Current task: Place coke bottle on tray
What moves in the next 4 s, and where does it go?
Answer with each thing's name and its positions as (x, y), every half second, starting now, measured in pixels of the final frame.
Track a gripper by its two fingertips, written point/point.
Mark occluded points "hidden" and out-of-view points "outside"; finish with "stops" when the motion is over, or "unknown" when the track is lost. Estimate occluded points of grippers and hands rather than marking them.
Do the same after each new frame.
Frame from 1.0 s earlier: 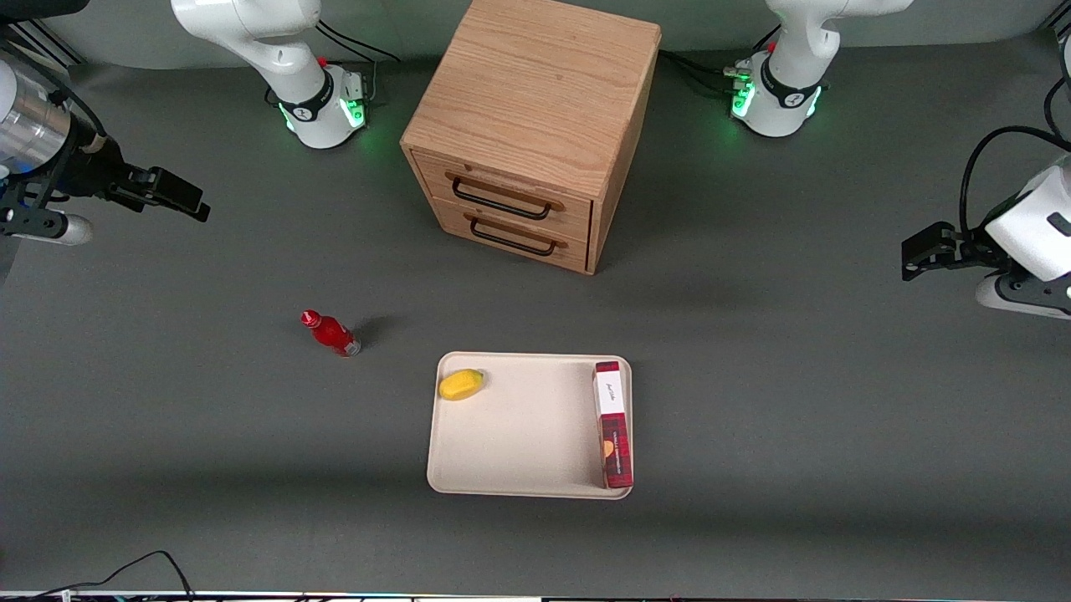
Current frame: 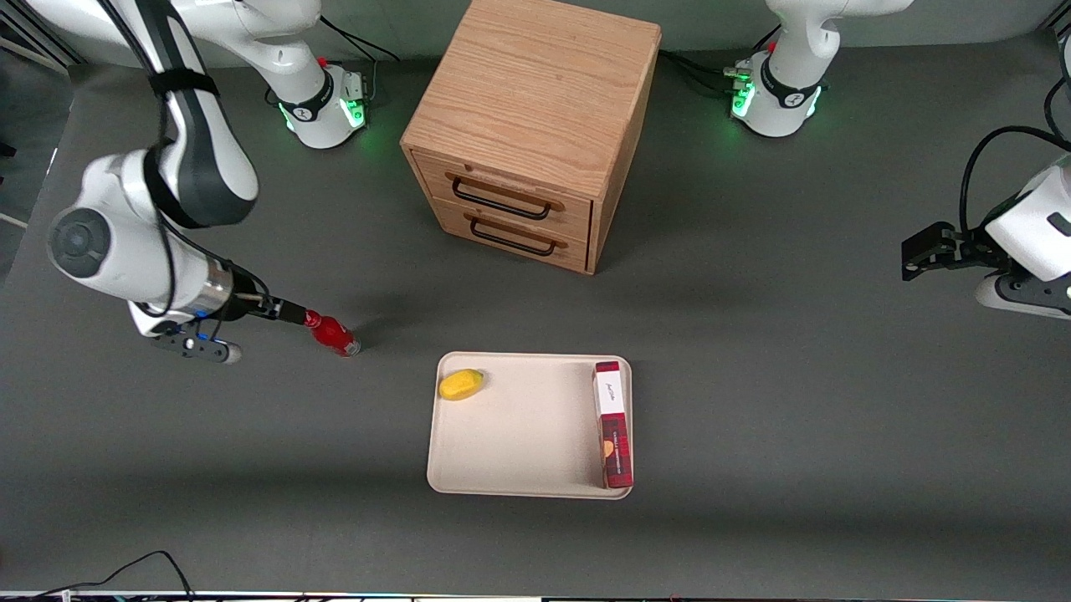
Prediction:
red coke bottle: (333, 333) (322, 328) (310, 324) (316, 327) (356, 343) (417, 403) (446, 439) stops
left gripper: (311, 321)/(313, 313) (306, 318)/(308, 309) (300, 315)/(303, 305) (306, 321)/(310, 310) (336, 344)/(342, 331) (398, 414)/(405, 399) (431, 452)/(439, 438) (412, 431)/(419, 420) (268, 295)/(272, 280)

